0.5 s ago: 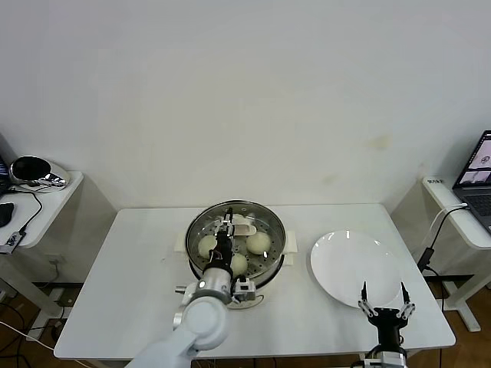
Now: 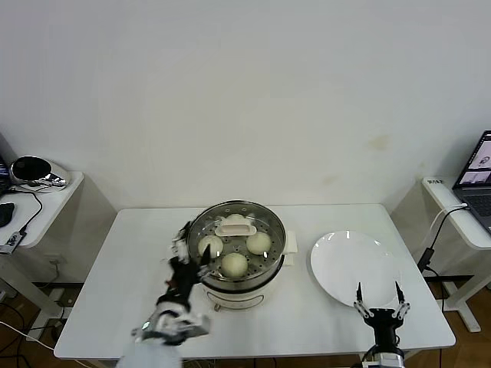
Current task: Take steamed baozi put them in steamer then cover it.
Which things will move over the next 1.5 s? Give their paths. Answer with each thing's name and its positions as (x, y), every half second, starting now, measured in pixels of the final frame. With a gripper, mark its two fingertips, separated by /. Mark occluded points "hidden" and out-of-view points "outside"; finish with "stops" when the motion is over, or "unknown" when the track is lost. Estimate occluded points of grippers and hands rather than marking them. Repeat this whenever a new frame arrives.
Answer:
robot's left gripper: (201, 215)/(217, 237) (139, 267)/(176, 275) (123, 308)/(158, 305) unknown
robot's right gripper: (397, 281)/(362, 281) (381, 282)/(348, 284) (363, 296)/(331, 301) unknown

